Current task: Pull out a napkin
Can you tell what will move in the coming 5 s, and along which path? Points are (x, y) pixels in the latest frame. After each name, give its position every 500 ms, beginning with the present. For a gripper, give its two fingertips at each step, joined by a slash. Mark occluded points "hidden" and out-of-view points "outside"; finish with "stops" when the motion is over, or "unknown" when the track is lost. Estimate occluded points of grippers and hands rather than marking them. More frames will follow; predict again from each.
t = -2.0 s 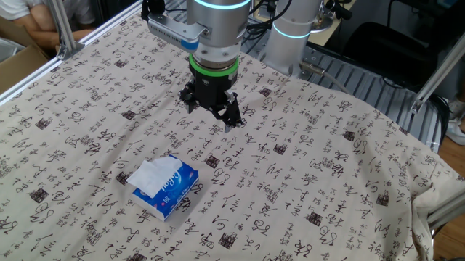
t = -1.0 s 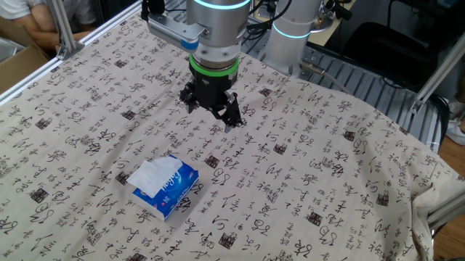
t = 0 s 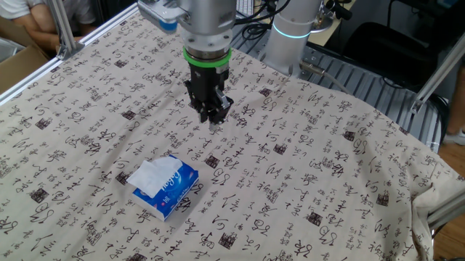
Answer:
gripper: (217, 130)/(203, 119) (210, 126)/(209, 125) (210, 126)/(210, 126) (204, 132)/(204, 132) (193, 143)/(193, 143) (183, 148)/(183, 148) (176, 151)/(176, 151) (167, 153)/(167, 153) (161, 156)/(161, 156) (158, 158)/(158, 158) (156, 161)/(156, 161)

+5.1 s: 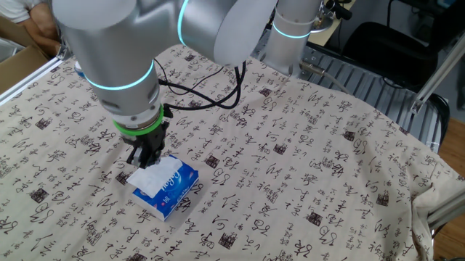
gripper: (156, 161)/(156, 161) (155, 163)/(158, 158) (151, 171)/(161, 153) (148, 176)/(160, 156) (149, 177)/(161, 157) (147, 181)/(159, 161) (151, 178)/(162, 159) (151, 179)/(162, 160) (155, 179)/(164, 162) (157, 176)/(161, 167) (159, 171)/(159, 171)

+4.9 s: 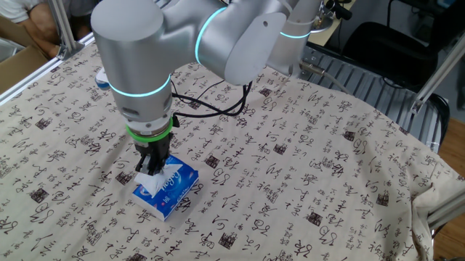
white paper napkin: (156, 178) (157, 176) (159, 170) (161, 166) (162, 163) (164, 159) (167, 157) (180, 155) (195, 159) (214, 167) (222, 180)
gripper: (159, 171)/(159, 171) (157, 168)/(157, 168) (157, 159)/(157, 159) (157, 153)/(157, 153) (158, 144)/(158, 144) (157, 138)/(157, 138) (162, 136)/(162, 136) (177, 140)/(177, 140) (199, 146)/(199, 146) (215, 156)/(215, 156) (219, 167)/(219, 167)

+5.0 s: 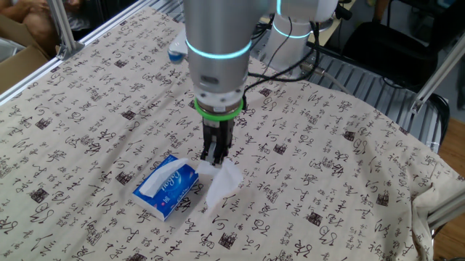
white paper napkin: (222, 180) (225, 191) (226, 196) (226, 201) (227, 202) (227, 201) (227, 199) (226, 196) stops
gripper: (219, 167)/(219, 167) (220, 179)/(220, 179) (218, 187)/(218, 187) (216, 189)/(217, 189) (214, 193)/(219, 185) (210, 196)/(224, 174) (209, 185)/(226, 158) (204, 174)/(217, 152) (195, 162)/(202, 149) (190, 152)/(190, 152) (183, 148)/(183, 148)

